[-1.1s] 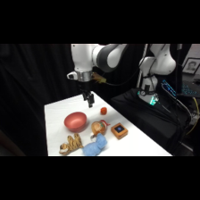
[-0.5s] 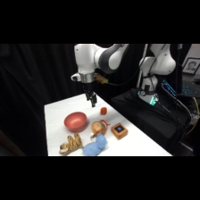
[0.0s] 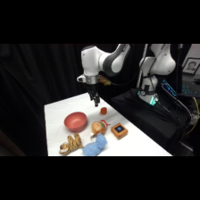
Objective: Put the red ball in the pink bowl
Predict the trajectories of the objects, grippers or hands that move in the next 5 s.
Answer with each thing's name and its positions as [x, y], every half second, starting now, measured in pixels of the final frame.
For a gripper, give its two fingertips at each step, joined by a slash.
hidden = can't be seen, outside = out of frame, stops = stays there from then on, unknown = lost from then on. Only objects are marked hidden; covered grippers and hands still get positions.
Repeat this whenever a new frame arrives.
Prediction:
red ball: [103, 111] [103, 111] [103, 111] [103, 111] [103, 111] [103, 111] [104, 111] [104, 109] [103, 106] [99, 102] [94, 100]
gripper: [92, 100]/[96, 106] [95, 100]/[100, 106] [99, 102]/[103, 107] [101, 103]/[105, 109] [101, 105]/[105, 111] [102, 106]/[105, 112] [103, 109]/[105, 111] [104, 109]/[104, 110] [103, 105]/[103, 106] [100, 101]/[100, 101] [94, 99]/[95, 99]

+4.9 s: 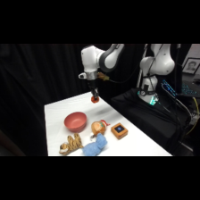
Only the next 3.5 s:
red ball: [95, 99] [86, 102] [77, 104] [75, 109] [74, 115] [73, 122] stops
gripper: [95, 99]/[96, 100] [87, 100]/[87, 101] [78, 103]/[78, 104] [76, 109]/[76, 109] [75, 114]/[75, 115] [73, 114]/[74, 119] [72, 110]/[74, 117] [71, 104]/[72, 111]

